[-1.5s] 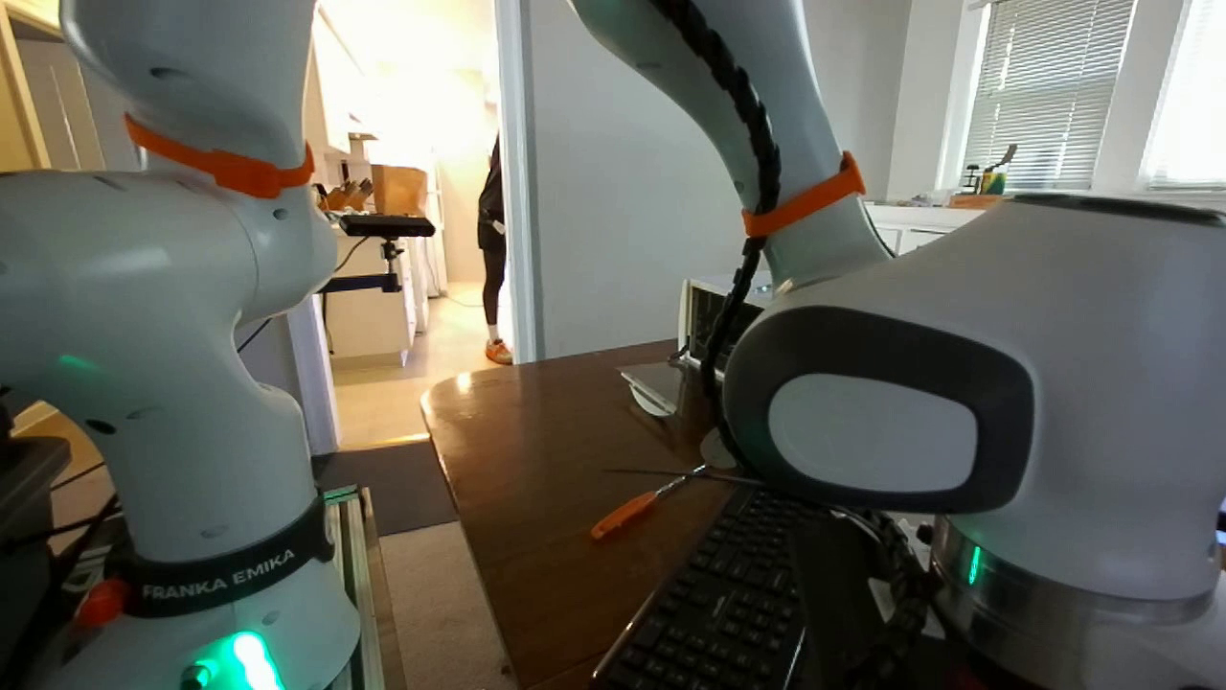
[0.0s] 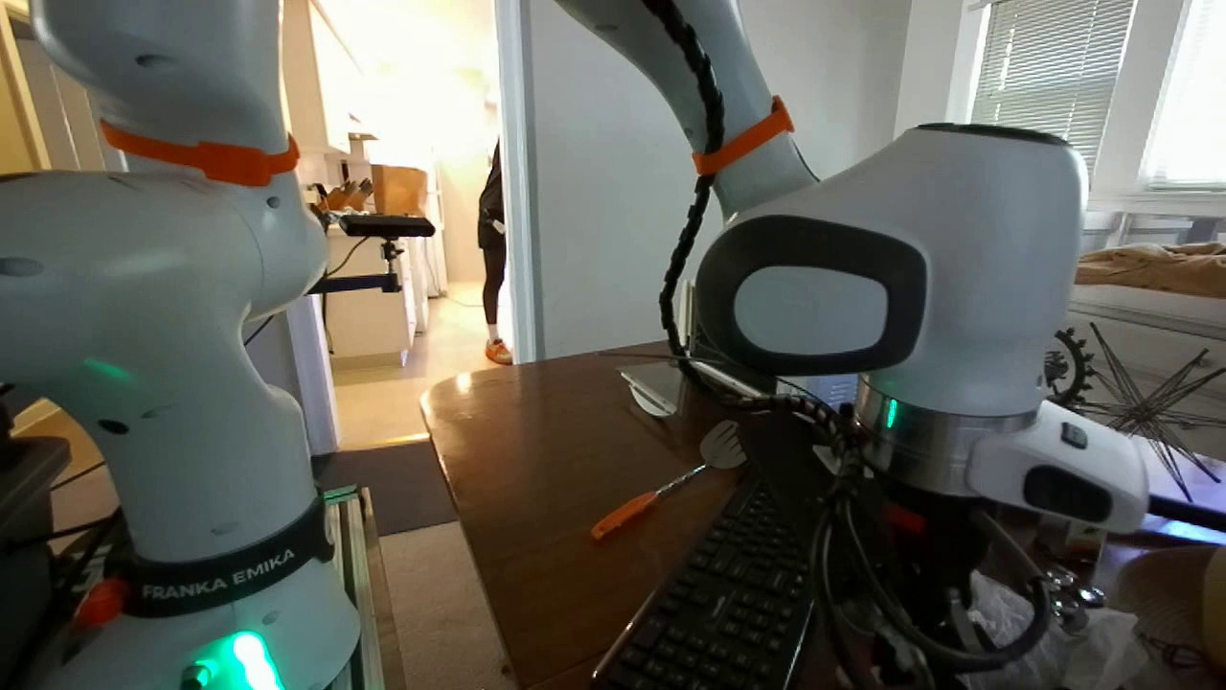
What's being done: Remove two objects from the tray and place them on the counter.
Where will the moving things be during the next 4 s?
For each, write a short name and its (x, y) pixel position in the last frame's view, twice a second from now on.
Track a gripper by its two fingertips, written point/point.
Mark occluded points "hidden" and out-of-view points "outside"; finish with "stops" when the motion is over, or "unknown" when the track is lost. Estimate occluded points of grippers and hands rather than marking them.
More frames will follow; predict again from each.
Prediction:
gripper: (890, 675)/(884, 665) (875, 649)/(869, 640) (878, 671)/(872, 662) outside/(860, 658) outside/(867, 650) outside outside/(857, 578) (907, 467)/(813, 426) (852, 427)/(767, 398)

